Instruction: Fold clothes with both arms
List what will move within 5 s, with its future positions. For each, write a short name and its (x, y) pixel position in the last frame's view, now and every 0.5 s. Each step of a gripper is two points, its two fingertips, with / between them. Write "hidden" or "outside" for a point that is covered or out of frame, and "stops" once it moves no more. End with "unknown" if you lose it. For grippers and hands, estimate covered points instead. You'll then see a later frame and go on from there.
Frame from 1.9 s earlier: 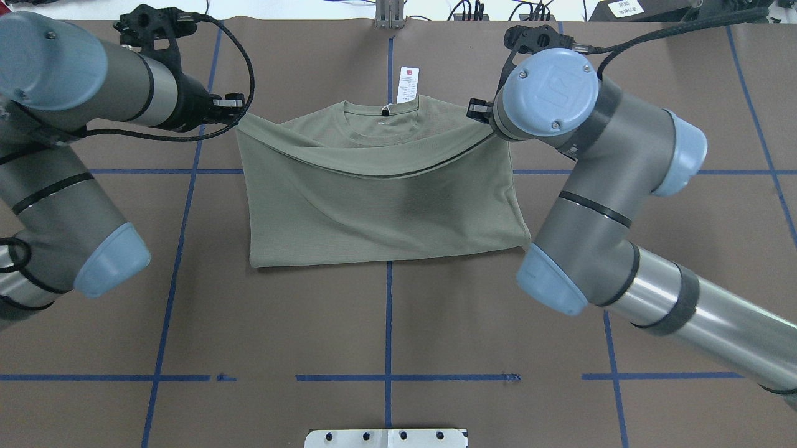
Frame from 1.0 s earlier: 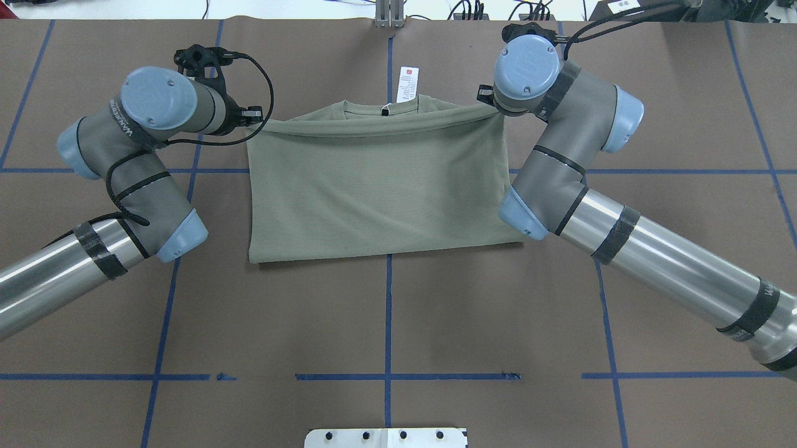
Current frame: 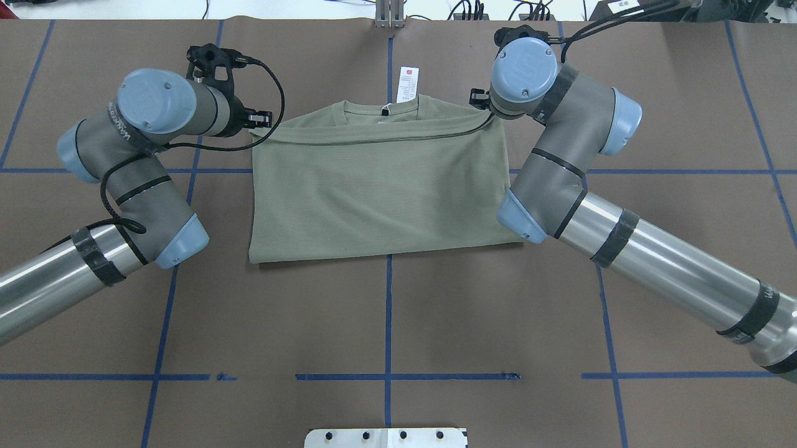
olive green shirt: (385, 183) (385, 183) (385, 183) (385, 183) (385, 183) (385, 183) (385, 183) (385, 183) (373, 174) (340, 164) (327, 147)
robot's left gripper: (244, 120)/(265, 122) (230, 169)/(273, 173) (244, 234)/(278, 230) (242, 245)/(265, 241) (245, 248)/(266, 244) (249, 249)/(270, 246) (258, 254)/(275, 251) (263, 252)/(264, 252) (233, 211)/(233, 211) (180, 131)/(181, 132) (190, 75)/(190, 75)
robot's right gripper: (496, 109)/(513, 111) (482, 111)/(527, 113) (482, 112)/(528, 114) (482, 112)/(528, 114) (483, 112)/(529, 114) (483, 113)/(529, 115) (483, 113)/(529, 115) (482, 115)/(528, 117) (481, 116)/(527, 118) stops

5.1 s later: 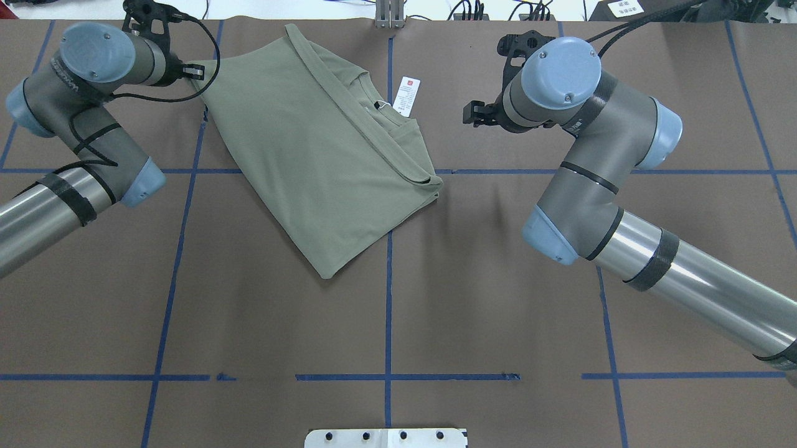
olive green shirt: (325, 144) (323, 144) (322, 143) (320, 142) (320, 142) (320, 142) (320, 142) (320, 142) (320, 144) (338, 168) (377, 206)
robot's left gripper: (187, 71)/(188, 71) (169, 65)/(195, 71) (165, 84)/(206, 90) (179, 96)/(218, 101) stops
robot's right gripper: (475, 124)/(521, 126) (438, 140)/(481, 150) (412, 140)/(443, 153) (410, 148)/(437, 158) (411, 155)/(436, 163) (410, 158)/(434, 166) (412, 159)/(432, 166) (414, 160)/(427, 164) (420, 162)/(421, 162) (447, 207)/(448, 207) (470, 276)/(471, 277)

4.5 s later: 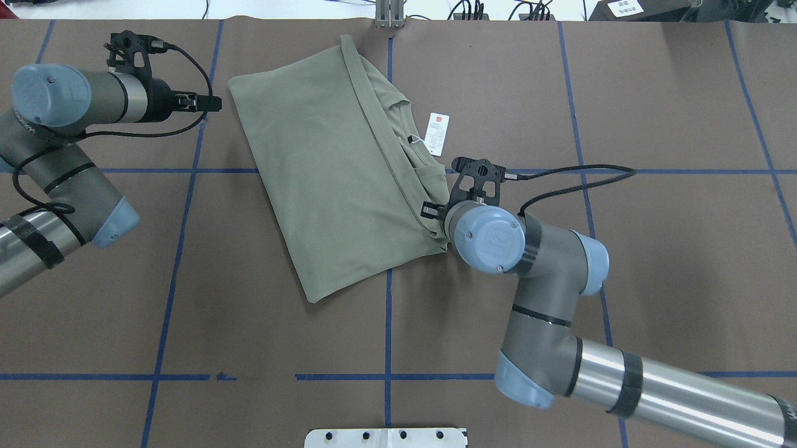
olive green shirt: (340, 171) (379, 207) (399, 238) (401, 245) stops
robot's left gripper: (181, 100)/(220, 104) (182, 99)/(221, 104) (183, 99)/(222, 103) (186, 101)/(224, 106) (188, 103)/(227, 108) (192, 109)/(231, 114) stops
robot's right gripper: (448, 211)/(449, 211) (472, 280)/(473, 280) (488, 323)/(489, 323) (478, 340)/(484, 341) (441, 330)/(487, 328) (434, 351)/(480, 341) (444, 357)/(474, 350) (452, 355)/(470, 351) (455, 352)/(468, 349) (459, 351)/(467, 349) (467, 348)/(467, 348)

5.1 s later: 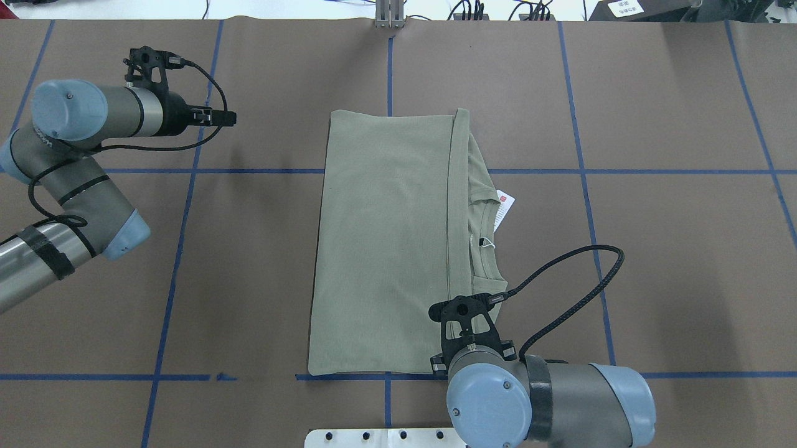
robot's left gripper: (197, 113)/(235, 118) (199, 115)/(237, 121) (201, 117)/(239, 123) (203, 120)/(241, 125) (206, 122)/(244, 126) (207, 122)/(244, 127) stops
robot's right gripper: (469, 347)/(469, 347) (494, 348)/(494, 348) (502, 368)/(502, 368) (505, 372)/(506, 372) (478, 341)/(515, 341) (453, 305)/(502, 297) (454, 299)/(501, 289) (469, 295)/(515, 284) (497, 279)/(543, 268) (510, 256)/(558, 247) (468, 222)/(515, 214)

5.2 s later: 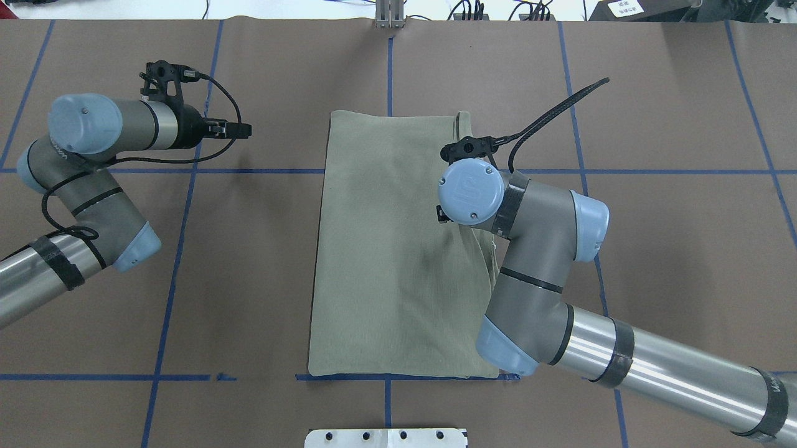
robot's left gripper: (213, 126)/(250, 130) (215, 127)/(251, 132) (217, 129)/(253, 134) (225, 127)/(262, 132) (255, 143)/(295, 141) (288, 238)/(332, 227) (300, 306)/(333, 285) (304, 339)/(329, 322) (305, 358)/(331, 342) (306, 362)/(332, 346) (305, 365)/(332, 349)
robot's right gripper: (460, 216)/(506, 208) (464, 212)/(508, 204) (499, 200)/(542, 191) (502, 185)/(547, 176) (484, 185)/(530, 187) (473, 230)/(517, 249) (468, 271)/(508, 296) (469, 275)/(508, 300) (467, 277)/(507, 301) stops

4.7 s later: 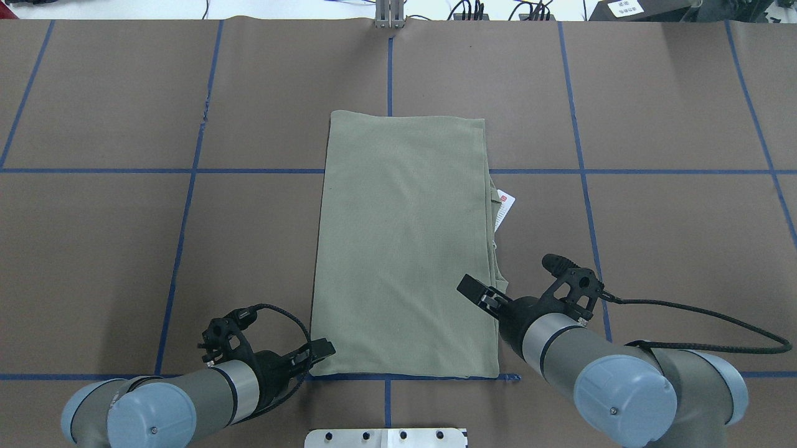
robot's left gripper: (306, 363)/(332, 347) (307, 364)/(332, 349) (312, 360)/(331, 349) (315, 360)/(335, 348) (331, 353)/(332, 353) stops
robot's right gripper: (465, 281)/(505, 305) (464, 282)/(504, 306) (463, 284)/(504, 308) (462, 289)/(502, 312) (464, 296)/(496, 319) (451, 316)/(485, 341) (447, 331)/(481, 355) (450, 340)/(478, 362) (450, 343)/(479, 365) (449, 343)/(475, 364) (457, 351)/(459, 352)

